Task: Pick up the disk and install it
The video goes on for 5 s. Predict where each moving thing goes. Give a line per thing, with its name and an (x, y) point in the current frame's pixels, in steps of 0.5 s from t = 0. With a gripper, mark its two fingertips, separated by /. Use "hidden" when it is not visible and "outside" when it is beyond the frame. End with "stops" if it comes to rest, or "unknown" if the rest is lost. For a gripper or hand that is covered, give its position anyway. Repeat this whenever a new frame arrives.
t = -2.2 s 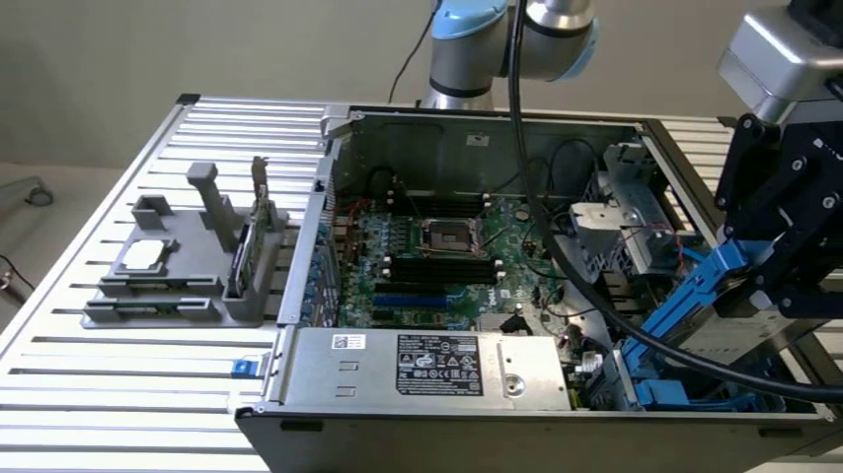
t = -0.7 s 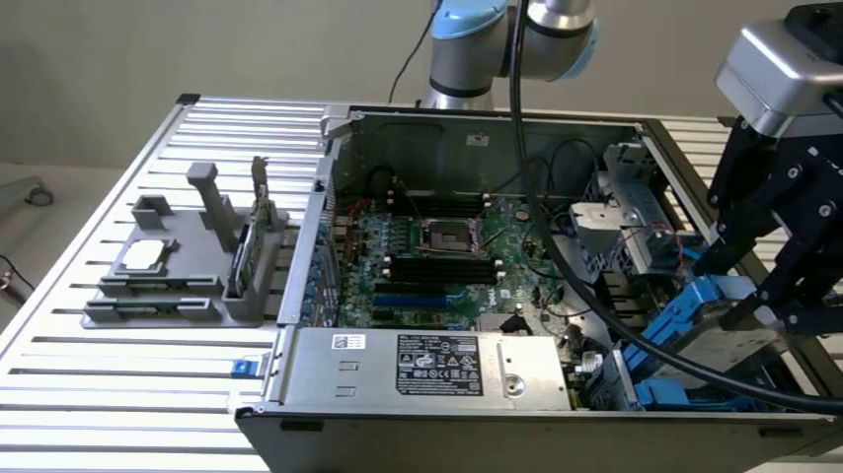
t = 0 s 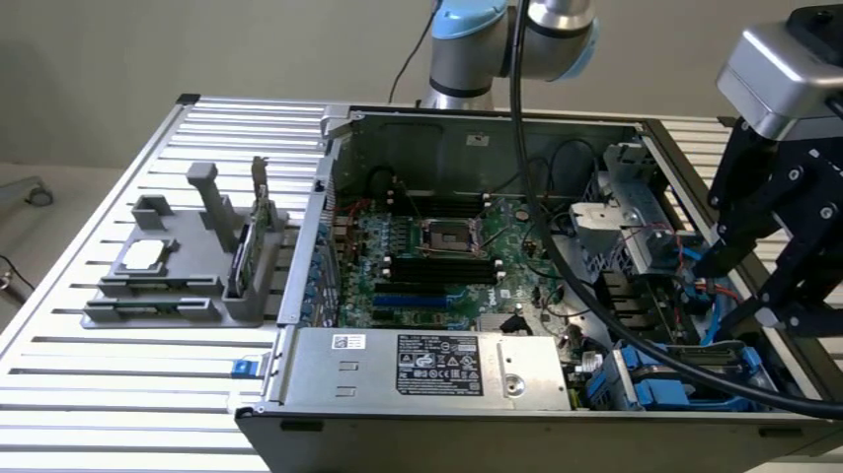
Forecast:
gripper: (700, 282)/(725, 330) (700, 282)/(725, 331) (703, 290)/(721, 324) (708, 302)/(714, 312) (722, 306)/(723, 307) (739, 304)/(739, 305) (741, 302)/(741, 302) (737, 296)/(744, 308) (733, 285)/(750, 320) stops

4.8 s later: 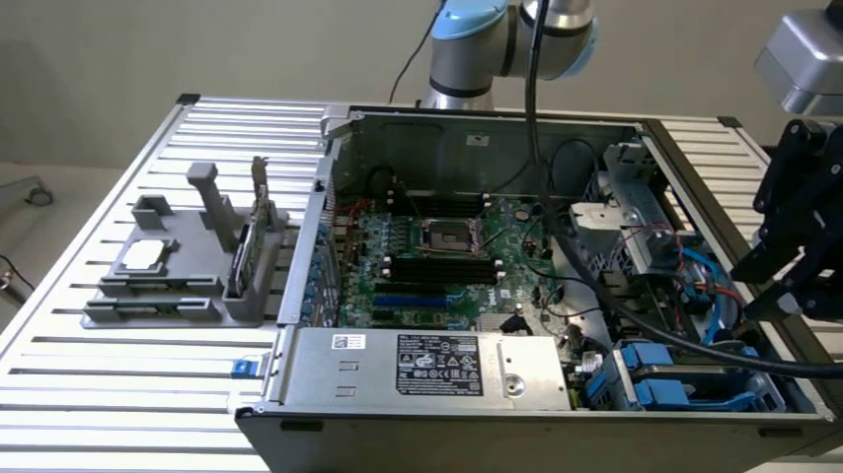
gripper: (737, 285)/(750, 320) (740, 286)/(749, 320) (744, 287)/(749, 320) (747, 288)/(749, 320) (750, 290)/(748, 320) (753, 292)/(747, 321) (756, 294)/(747, 321) (759, 296)/(746, 322) (762, 299)/(745, 322) (765, 301)/(744, 322) (767, 304)/(743, 323)

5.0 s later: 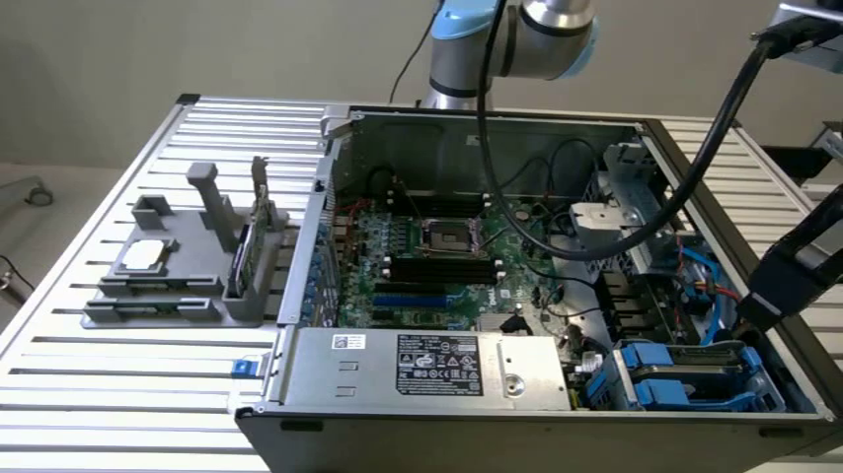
gripper: (767, 304)/(743, 323) (769, 308)/(742, 323) (771, 311)/(741, 323) (773, 314)/(740, 323) (768, 319)/(745, 323) (768, 322)/(744, 324) (768, 325)/(743, 325) (766, 330)/(740, 328) (762, 336)/(735, 332) (758, 343)/(731, 337) (751, 350)/(724, 343)

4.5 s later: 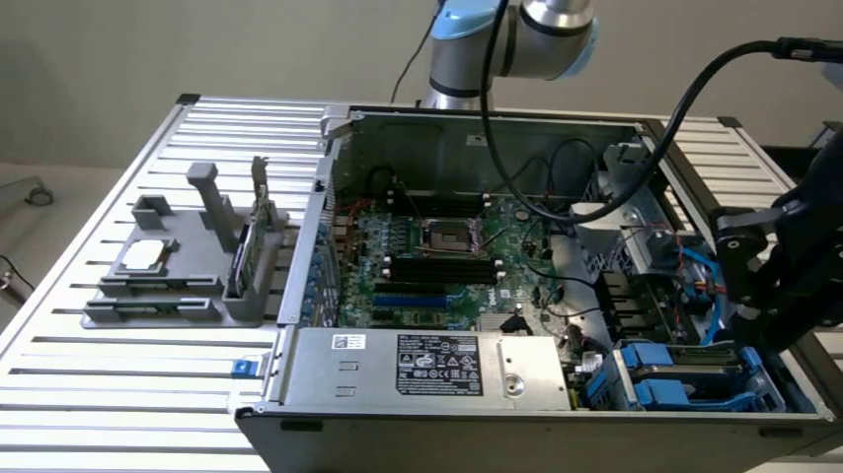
gripper: (758, 343)/(731, 337) (751, 350)/(724, 343) (745, 358)/(718, 348) (739, 363)/(713, 352) (735, 368)/(710, 355) (731, 371)/(707, 358) (726, 370)/(703, 355) (720, 363)/(698, 348) (718, 353)/(697, 337) stops

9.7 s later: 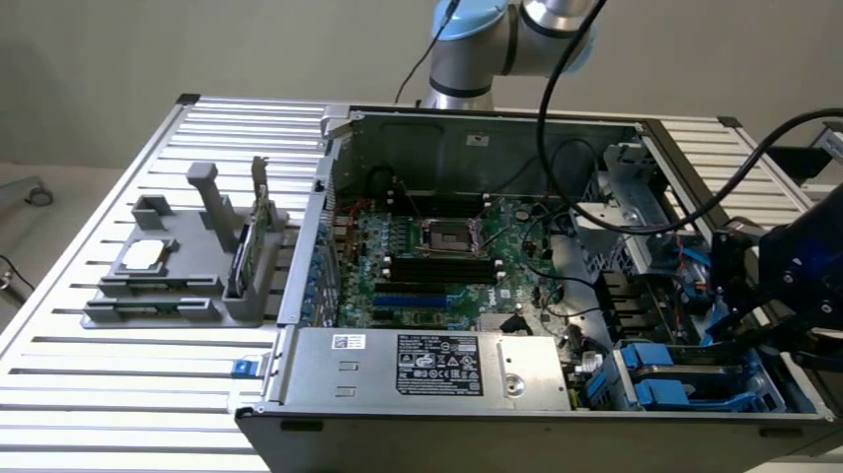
gripper: (732, 348)/(715, 332) (733, 346)/(716, 330) (731, 345)/(714, 329) (731, 343)/(714, 327) (729, 341)/(712, 325) (723, 338)/(710, 326) (714, 334)/(708, 328) (709, 331)/(702, 325) (705, 326)/(699, 320) stops

